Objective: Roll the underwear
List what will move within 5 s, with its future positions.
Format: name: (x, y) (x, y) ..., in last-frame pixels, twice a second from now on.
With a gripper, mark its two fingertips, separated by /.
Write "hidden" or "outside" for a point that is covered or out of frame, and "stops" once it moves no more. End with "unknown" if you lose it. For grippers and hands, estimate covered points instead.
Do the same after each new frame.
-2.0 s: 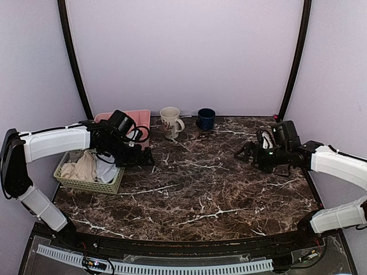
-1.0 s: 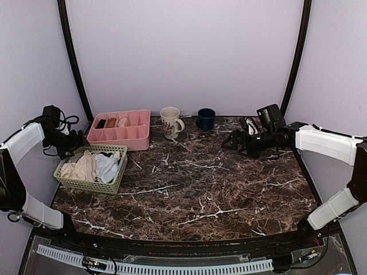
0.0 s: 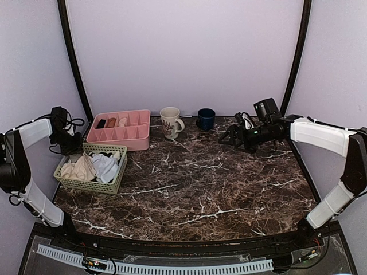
cream boxer underwear: (80, 168) (80, 143) (172, 80) (206, 154) (215, 178) (211, 185) (210, 197) (210, 197) (210, 196) (218, 180) (221, 174)
robot's left gripper: (83, 151)/(83, 151) (90, 106)/(90, 106) (125, 44)/(125, 42) (126, 148)/(137, 144) (147, 159)/(158, 159) (147, 168)/(156, 168) (157, 182)/(167, 183) (165, 202)/(175, 202) (164, 198)/(173, 199) (169, 191)/(181, 189) (177, 188)/(186, 183)
robot's right gripper: (220, 141)/(235, 148) (223, 139)/(238, 147) (228, 138)/(243, 145) (240, 153)/(254, 159) (230, 180)/(243, 182) (211, 209)/(213, 210) (196, 161)/(205, 163) (185, 163)/(196, 161) (194, 167)/(194, 167) (217, 143)/(217, 143) (216, 148)/(217, 148)

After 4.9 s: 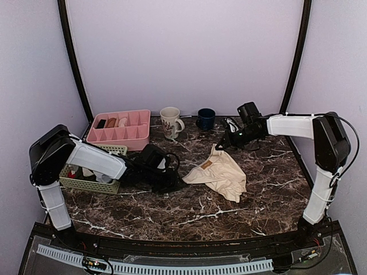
cream boxer underwear: (221, 174) (222, 173) (219, 163) (214, 133) (211, 135) (214, 128) (208, 147) (207, 172) (204, 194) stops
robot's left gripper: (176, 189)/(185, 185) (183, 182)/(188, 177) (183, 171)/(183, 171) (178, 107)/(179, 107) (167, 115)/(167, 116) (189, 110)/(190, 110) (164, 111)/(164, 111) (169, 156)/(170, 157) (165, 183)/(165, 184) (156, 183)/(166, 184) (156, 189)/(166, 188)
robot's right gripper: (216, 148)/(217, 148) (217, 146)/(218, 147) (221, 136)/(222, 136) (245, 85)/(245, 86) (256, 100)/(256, 100) (241, 93)/(241, 93) (242, 115)/(242, 115) (239, 149)/(239, 149) (236, 178)/(236, 179) (233, 171)/(240, 175) (232, 177)/(238, 181)

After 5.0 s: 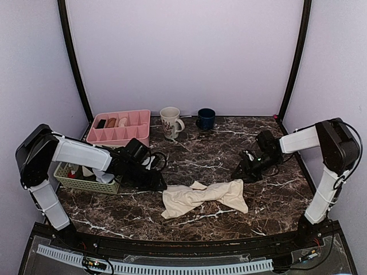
cream boxer underwear: (204, 197) (207, 191) (205, 156) (203, 144) (199, 187) (200, 190) (199, 189) (194, 186) (195, 185) (207, 177) (221, 170)
robot's left gripper: (157, 189)/(167, 188) (167, 188)/(168, 188) (158, 124)/(159, 124) (154, 123)/(154, 123) (154, 142)/(165, 142) (161, 181)/(171, 184) (162, 196)/(170, 199) (156, 174)/(166, 178) (149, 171)/(161, 174) (148, 172)/(160, 174) (151, 167)/(163, 170)
robot's right gripper: (232, 177)/(237, 181) (233, 178)/(233, 178) (240, 122)/(240, 122) (252, 111)/(252, 111) (234, 135)/(242, 138) (225, 162)/(230, 164) (229, 192)/(231, 193) (215, 167)/(217, 168) (189, 169)/(191, 170) (213, 162)/(214, 163) (225, 160)/(227, 161)

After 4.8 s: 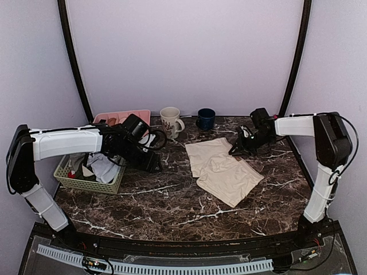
cream boxer underwear: (221, 170) (221, 170) (218, 176) (214, 182) (208, 188) (198, 194) (194, 196) stops
robot's left gripper: (150, 168)/(162, 170) (151, 168)/(163, 171) (146, 172)/(158, 175) (174, 184)/(182, 188) (190, 196)/(198, 200) (170, 208)/(177, 213) (163, 156)/(171, 157) (164, 153)/(172, 152) (168, 153)/(176, 153) (169, 152)/(176, 153) (170, 154)/(177, 155)
robot's right gripper: (229, 153)/(232, 154) (224, 189)/(227, 189) (192, 211)/(194, 211) (206, 184)/(209, 185) (224, 180)/(228, 181) (223, 178)/(227, 180) (222, 152)/(228, 154) (217, 161)/(221, 161) (216, 164)/(219, 164) (219, 163)/(223, 163) (219, 164)/(221, 164)

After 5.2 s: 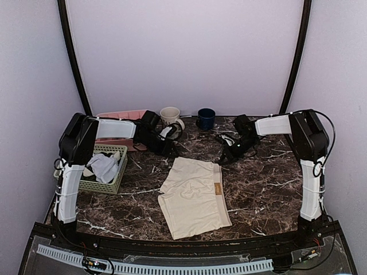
cream boxer underwear: (194, 196) (194, 196) (193, 189) (193, 182) (193, 191) (194, 196) (195, 198) (195, 198) (195, 198) (192, 196) (185, 191)
robot's left gripper: (171, 155)/(178, 156) (177, 156)/(180, 157) (176, 149)/(176, 149) (172, 141)/(172, 141) (171, 172)/(172, 173) (167, 194)/(167, 194) (171, 206)/(171, 206) (171, 213)/(171, 213) (171, 207)/(175, 212) (173, 193)/(177, 196) (164, 186)/(169, 191)
robot's right gripper: (220, 164)/(220, 164) (220, 163)/(220, 163) (219, 155)/(220, 155) (221, 143)/(221, 143) (223, 162)/(223, 162) (227, 188)/(227, 188) (228, 195)/(228, 195) (227, 203)/(227, 203) (219, 191)/(223, 189) (212, 198)/(214, 198) (209, 189)/(212, 187)

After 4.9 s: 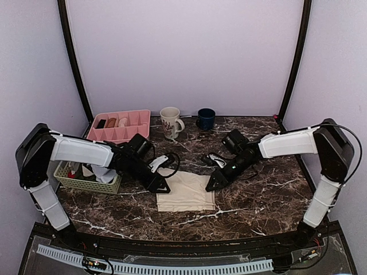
robot's left gripper: (165, 187)/(169, 191) (166, 195)/(168, 201) (164, 200)/(165, 205) (163, 201)/(165, 206) (165, 203)/(166, 203) (167, 203)/(167, 203) (166, 210)/(167, 211) (167, 210)/(167, 211) (165, 208)/(165, 208) (163, 208)/(163, 209) (161, 208)/(162, 215)
robot's right gripper: (207, 190)/(210, 188) (209, 201)/(212, 198) (208, 205)/(211, 202) (209, 207)/(210, 205) (211, 206)/(211, 206) (210, 205)/(213, 201) (208, 210)/(211, 206) (208, 207)/(211, 202) (210, 204)/(210, 203) (210, 203)/(211, 202) (209, 210)/(213, 204)

